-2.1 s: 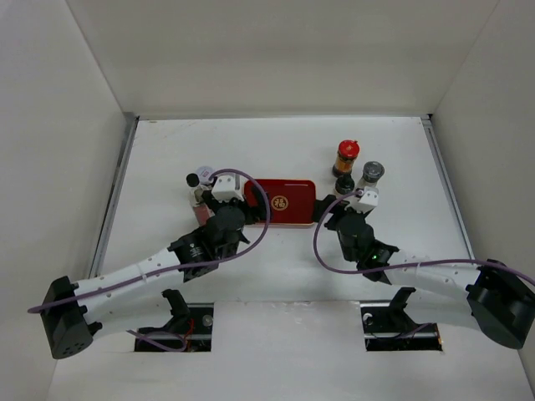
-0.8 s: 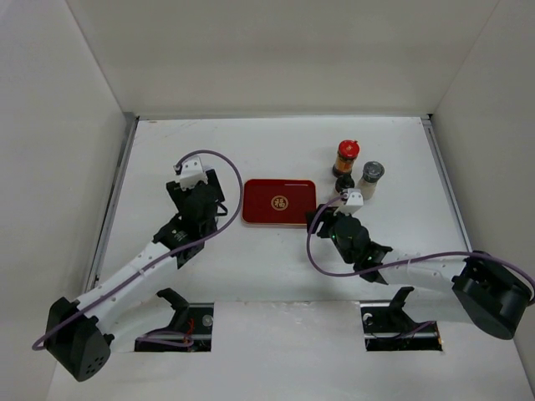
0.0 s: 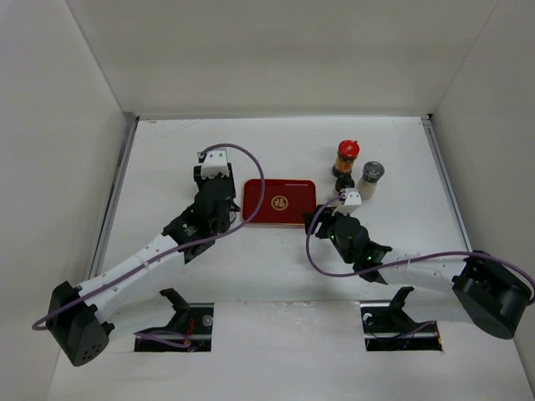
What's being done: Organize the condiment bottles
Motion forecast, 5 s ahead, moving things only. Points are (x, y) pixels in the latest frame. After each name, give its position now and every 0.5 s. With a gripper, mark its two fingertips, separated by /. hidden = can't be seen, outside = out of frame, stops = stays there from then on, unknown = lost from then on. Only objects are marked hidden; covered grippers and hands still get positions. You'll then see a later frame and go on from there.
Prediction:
small white-lidded jar: hidden (206, 180) (206, 180) hidden hidden hidden hidden hidden hidden hidden (257, 204)
robot's left gripper: (211, 171)/(222, 170) (247, 150)/(258, 151) (253, 147)/(264, 148) (230, 147)/(261, 146) (190, 170)/(218, 161) (193, 178)/(216, 171) (197, 184)/(215, 179) (232, 195)/(252, 195) (248, 194)/(267, 195) (246, 193)/(271, 194) (219, 183)/(247, 178)
robot's right gripper: (303, 214)/(320, 213) (304, 211)/(321, 211) (305, 210)/(322, 210) (306, 209)/(323, 209) (306, 209)/(324, 209) (306, 209)/(323, 209) (305, 210)/(323, 210) (305, 210)/(323, 210) (305, 209)/(323, 209) (303, 208)/(327, 208) (331, 177)/(339, 179)

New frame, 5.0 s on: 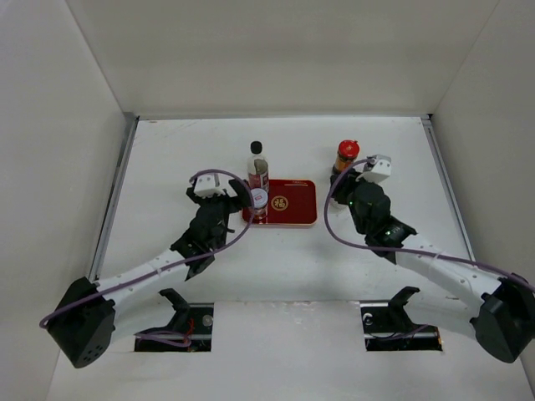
black-capped white bottle: (342, 190) (342, 190) (342, 190) (302, 183) (285, 182) stops
red-lidded sauce jar: (345, 159) (345, 159) (345, 159) (345, 159) (345, 159) (345, 159) (345, 159) (345, 159) (339, 159) (311, 165) (306, 178)
robot's left gripper: (216, 184)/(244, 180) (199, 195)/(224, 185) (200, 194)/(225, 185) (200, 196)/(225, 186) (201, 197)/(226, 188) stops
robot's right gripper: (332, 175)/(345, 178) (333, 183)/(360, 188) (336, 179)/(354, 183) (296, 173)/(314, 173) (278, 175)/(296, 174) (293, 157)/(317, 157) (343, 129)/(370, 136) (334, 146)/(360, 149) (339, 149)/(359, 152) (302, 157)/(322, 156) (299, 170)/(319, 169)

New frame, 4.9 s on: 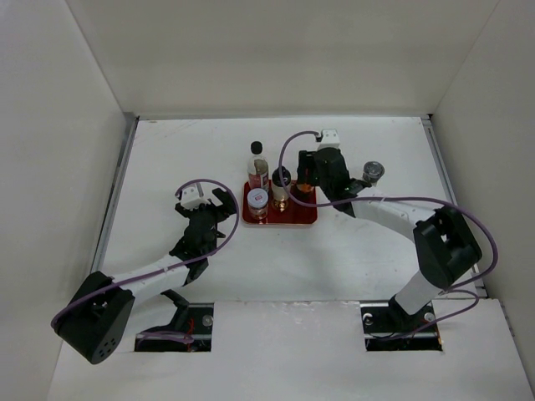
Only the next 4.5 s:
grey-lidded shaker: (369, 180) (369, 180) (369, 180) (368, 181) (351, 185) (308, 198) (284, 204) stops
robot's left gripper: (204, 198)/(229, 190) (204, 198)/(229, 190) (205, 198)/(230, 190) (206, 198)/(231, 190) (206, 198)/(231, 190) (202, 198)/(229, 189) (201, 199)/(229, 189) (199, 199)/(226, 189) (191, 199)/(216, 185) (195, 203)/(221, 188)
robot's right gripper: (299, 169)/(319, 167) (295, 165)/(321, 164) (363, 142)/(390, 153) (364, 162)/(387, 170) (346, 167)/(366, 172) (286, 194)/(305, 190) (273, 193)/(292, 188) (271, 186)/(298, 181) (335, 192)/(361, 200) (336, 198)/(359, 209)

